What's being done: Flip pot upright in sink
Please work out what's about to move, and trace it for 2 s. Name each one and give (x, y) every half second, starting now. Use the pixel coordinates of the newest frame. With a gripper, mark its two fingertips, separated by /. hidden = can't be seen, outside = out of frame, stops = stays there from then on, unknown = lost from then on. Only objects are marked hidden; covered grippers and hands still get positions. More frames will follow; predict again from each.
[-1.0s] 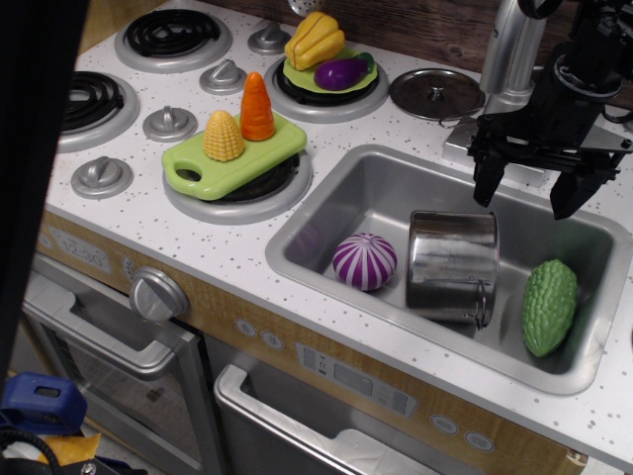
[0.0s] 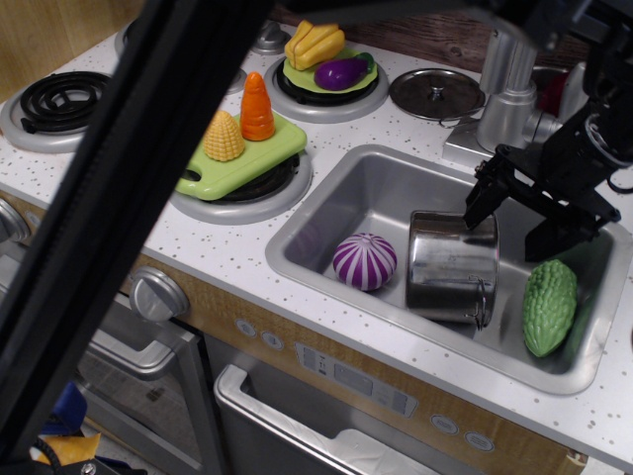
stainless steel pot: (452, 267) (446, 265) (435, 262) (456, 268) (473, 278)
black robot gripper: (469, 227)/(530, 259) (450, 226)/(505, 255) (431, 225)/(478, 240) (414, 235)/(434, 239) (415, 255)/(430, 254)

